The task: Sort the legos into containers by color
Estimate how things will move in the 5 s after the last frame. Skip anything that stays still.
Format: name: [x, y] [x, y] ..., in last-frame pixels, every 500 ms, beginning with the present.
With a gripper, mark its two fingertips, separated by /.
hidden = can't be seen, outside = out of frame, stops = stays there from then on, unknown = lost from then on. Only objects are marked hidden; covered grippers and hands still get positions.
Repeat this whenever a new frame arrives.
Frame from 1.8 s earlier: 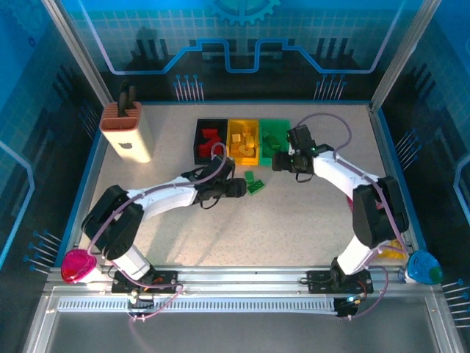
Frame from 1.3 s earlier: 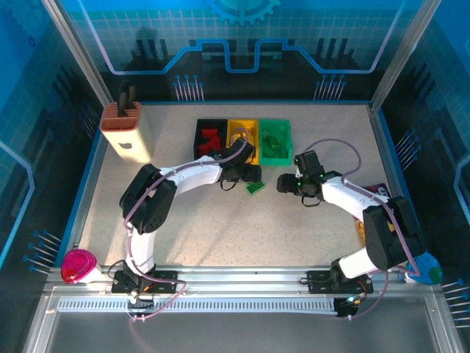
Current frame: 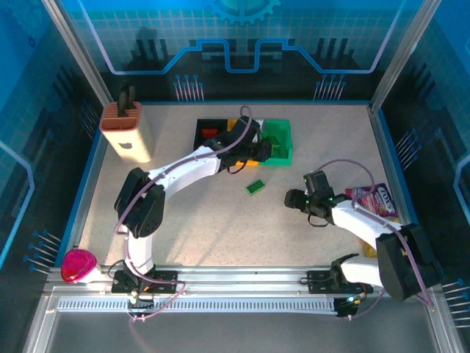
robot's left gripper: [261, 149]/[268, 150] [273, 131]/[280, 132] [261, 139]/[282, 141] [249, 148]/[267, 150] [221, 172]/[238, 173] [201, 186]/[219, 186] [198, 189]/[216, 189] stops
robot's right gripper: [289, 199]/[306, 204] [292, 198]/[309, 204] [291, 198]/[307, 203] [268, 197]/[286, 197] [248, 187]/[268, 185] [247, 189]/[265, 188] [241, 184]/[259, 183] [238, 184]/[258, 182] [239, 184]/[254, 181] [242, 189]/[257, 185] [263, 165]/[278, 163]

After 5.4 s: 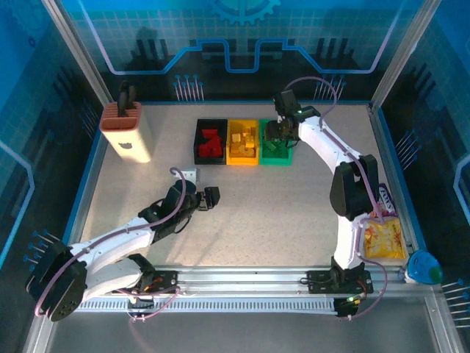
robot's left gripper: [197, 189]/[215, 189] [196, 189]/[213, 188] [189, 186]/[212, 186] [171, 176]/[199, 174] [144, 176]/[174, 173] [138, 182]/[167, 178] [131, 191]/[160, 184] [123, 199]/[152, 189] [129, 193]/[157, 186] [131, 187]/[158, 179] [134, 181]/[161, 173]
robot's right gripper: [272, 136]/[288, 135] [270, 149]/[290, 148] [274, 148]/[294, 147] [284, 147]/[310, 145] [327, 177]/[357, 182] [332, 190]/[361, 196] [325, 194]/[354, 198] [324, 190]/[353, 194] [325, 183]/[353, 189] [322, 179]/[348, 185] [338, 175]/[362, 186]

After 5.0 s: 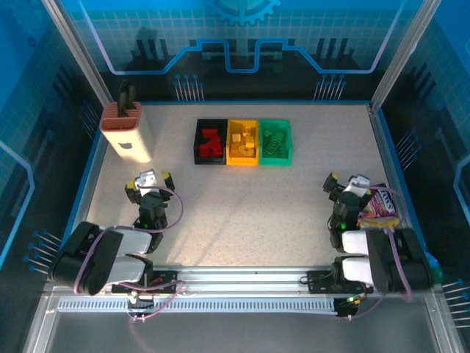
robot's left gripper: [135, 180]/[161, 173] [139, 175]/[166, 169] [152, 170]/[178, 169] [154, 166]/[180, 167] [149, 163]/[174, 161] stops
robot's right gripper: [337, 175]/[362, 186] [309, 171]/[335, 171] [302, 170]/[328, 166] [310, 157]/[336, 156] [309, 162]/[335, 160] stops

